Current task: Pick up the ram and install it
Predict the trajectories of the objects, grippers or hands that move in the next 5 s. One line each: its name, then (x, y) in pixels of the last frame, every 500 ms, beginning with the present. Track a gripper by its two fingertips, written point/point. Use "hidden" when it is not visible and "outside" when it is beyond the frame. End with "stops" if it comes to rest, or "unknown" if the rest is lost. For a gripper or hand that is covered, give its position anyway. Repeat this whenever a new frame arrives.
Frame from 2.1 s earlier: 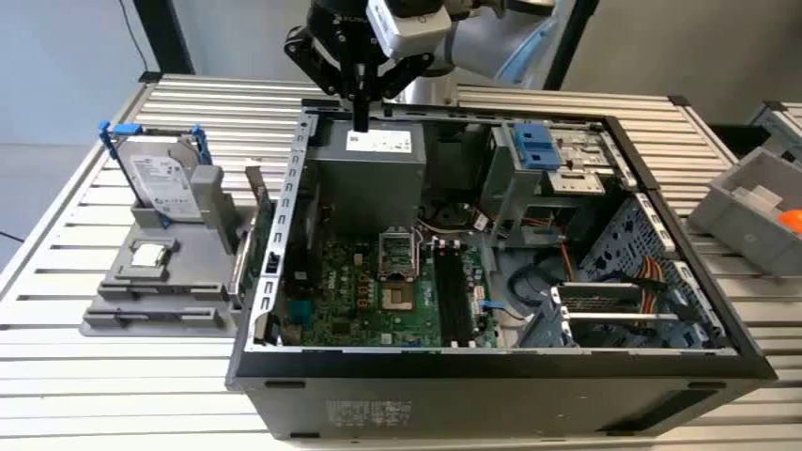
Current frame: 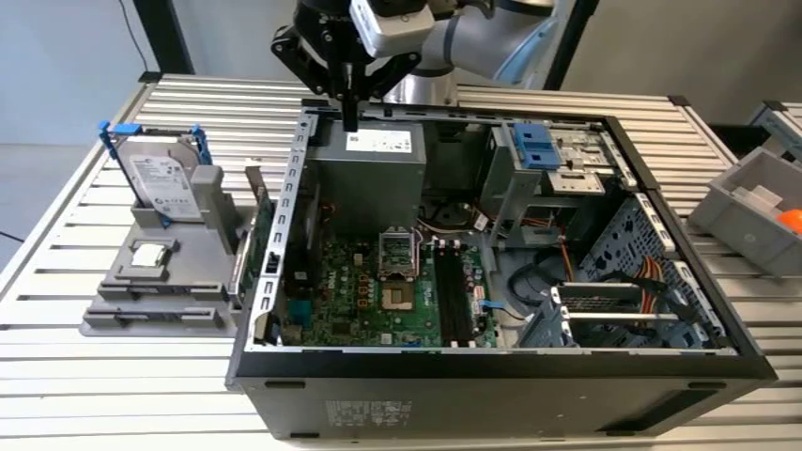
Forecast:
gripper: (353, 127)/(353, 127) (348, 126)/(348, 126) (342, 126)/(342, 126) (336, 126)/(336, 126) (330, 126)/(330, 126) (326, 126)/(326, 126) (319, 126)/(319, 126) (312, 125)/(312, 125) (306, 125)/(306, 125) (300, 125)/(300, 125) (293, 125)/(293, 125)

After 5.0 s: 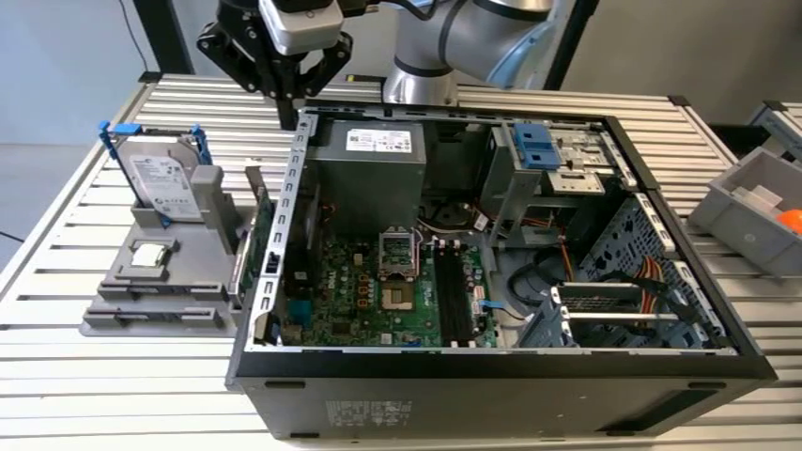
gripper: (293, 125)/(293, 125) (286, 125)/(286, 125) (279, 124)/(279, 124) (270, 124)/(270, 124) (262, 124)/(262, 124) (255, 124)/(255, 124) (248, 124)/(248, 124) (242, 124)/(242, 124) (235, 124)/(235, 124) (229, 124)/(229, 124) (223, 124)/(223, 124)

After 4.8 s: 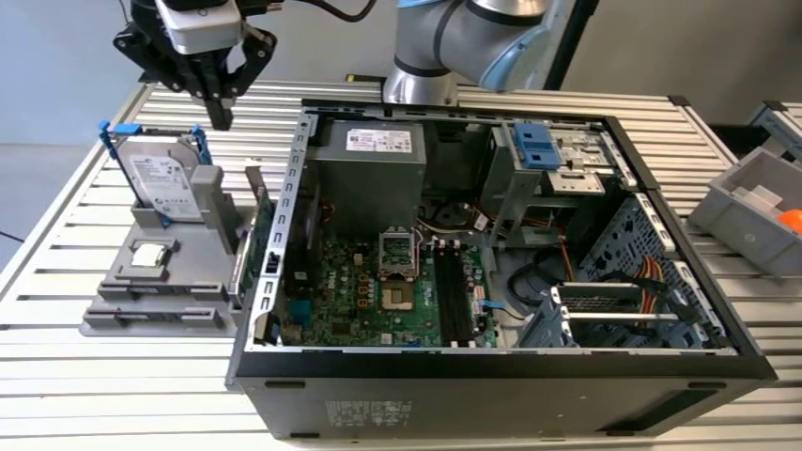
gripper: (226, 124)/(226, 124) (220, 124)/(220, 124) (214, 124)/(214, 124) (208, 124)/(208, 124) (201, 124)/(201, 124) (195, 124)/(195, 124) (189, 124)/(189, 124) (182, 124)/(182, 124) (175, 124)/(175, 124) (167, 124)/(167, 124) (160, 124)/(160, 124)

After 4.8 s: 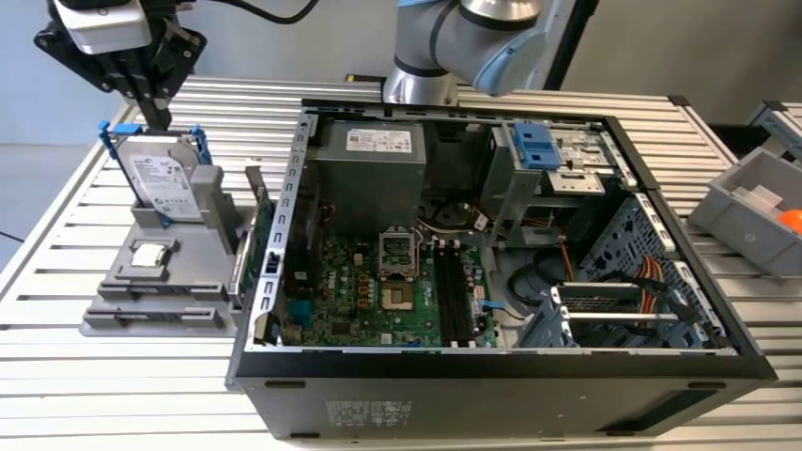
gripper: (163, 124)/(163, 124) (156, 124)/(156, 124) (150, 124)/(150, 124) (146, 124)/(146, 124) (145, 124)/(145, 124) (145, 125)/(145, 125) (144, 126)/(144, 126) (142, 130)/(142, 130) (139, 135)/(139, 135) (136, 139)/(136, 139) (128, 143)/(128, 143)

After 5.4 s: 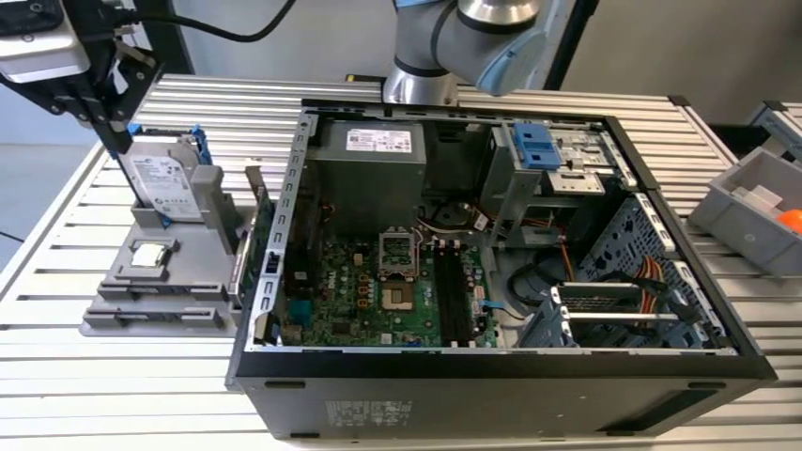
gripper: (122, 147)/(122, 147) (115, 152)/(115, 152) (109, 156)/(109, 156) (106, 157)/(106, 157) (103, 161)/(103, 161) (98, 168)/(98, 168) (92, 177)/(92, 177) (87, 184)/(87, 184) stops

